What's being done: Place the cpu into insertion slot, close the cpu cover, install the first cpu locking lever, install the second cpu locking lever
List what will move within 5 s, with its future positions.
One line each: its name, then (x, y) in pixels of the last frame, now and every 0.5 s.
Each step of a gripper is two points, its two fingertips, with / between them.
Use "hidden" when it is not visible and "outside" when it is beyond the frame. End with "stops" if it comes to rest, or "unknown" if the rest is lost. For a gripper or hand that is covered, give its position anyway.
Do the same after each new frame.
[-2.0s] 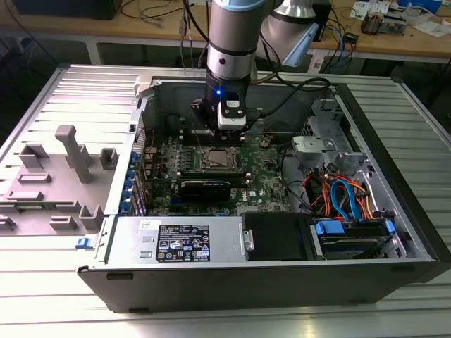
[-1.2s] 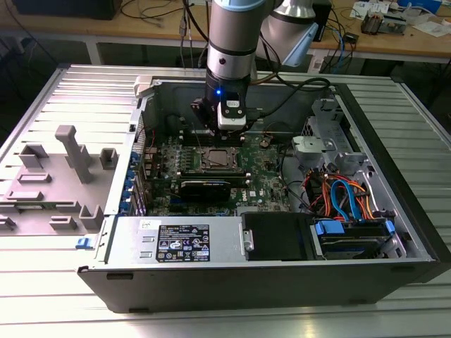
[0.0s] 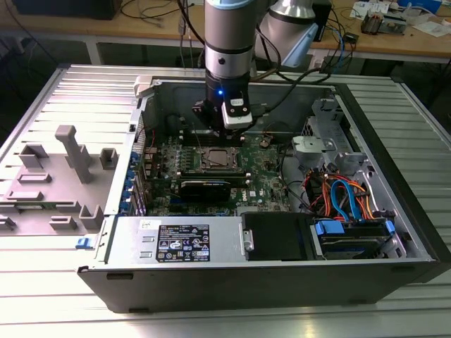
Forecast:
gripper: (224, 144)/(223, 144) (226, 141)/(226, 141) (226, 141)/(226, 141) (227, 140)/(226, 140) (224, 140)/(224, 140) (222, 139)/(222, 139) (219, 139)/(218, 139) (213, 139)/(213, 139) (209, 139)/(209, 139) (206, 138)/(206, 138) (204, 138)/(204, 138)

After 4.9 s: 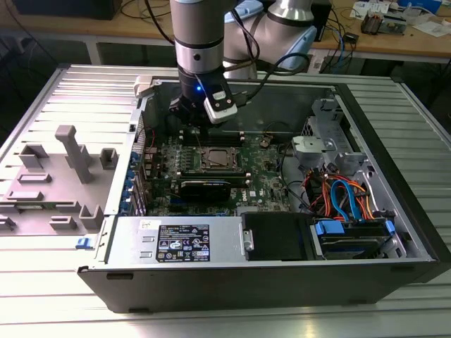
gripper: (204, 138)/(204, 138) (203, 138)/(203, 138) (197, 139)/(196, 139) (191, 139)/(191, 139) (189, 138)/(189, 138) (189, 137)/(189, 137) (189, 137)/(188, 137) (188, 136)/(188, 136) (189, 135)/(188, 135) stops

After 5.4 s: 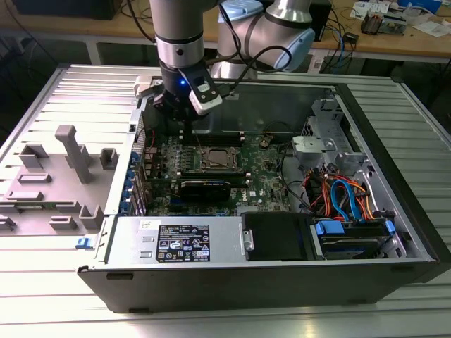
thin metal cpu locking lever: (197, 137) (202, 137) (206, 138) (210, 139) (214, 140) stops
gripper: (189, 132)/(189, 132) (195, 132)/(195, 132) (197, 132)/(197, 132) (198, 132)/(198, 132) (201, 132)/(201, 132) (206, 134)/(205, 134) (206, 135)/(206, 135) (209, 136)/(209, 136) stops

